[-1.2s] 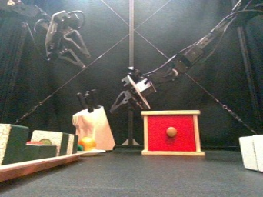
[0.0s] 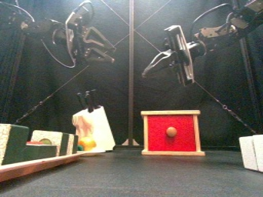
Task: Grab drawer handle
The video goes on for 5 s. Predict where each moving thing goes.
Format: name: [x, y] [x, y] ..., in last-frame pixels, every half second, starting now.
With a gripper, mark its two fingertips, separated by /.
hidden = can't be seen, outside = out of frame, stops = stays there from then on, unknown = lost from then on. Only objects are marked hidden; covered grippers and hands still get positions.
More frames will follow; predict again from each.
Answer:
left gripper: [115, 49]/[113, 61] [138, 69]/[134, 78] [152, 82]/[147, 90] [156, 93]/[150, 99] [158, 105]/[151, 109] [156, 111]/[149, 114] [153, 112]/[146, 115] stops
right gripper: [143, 75]/[145, 76] [167, 79]/[170, 79] [188, 85]/[190, 85] [195, 96]/[197, 94] [193, 105]/[195, 103] [190, 110]/[193, 107] [187, 110]/[191, 108] [182, 111]/[193, 114] [176, 116]/[192, 122] [171, 124]/[187, 129] [165, 131]/[182, 136]

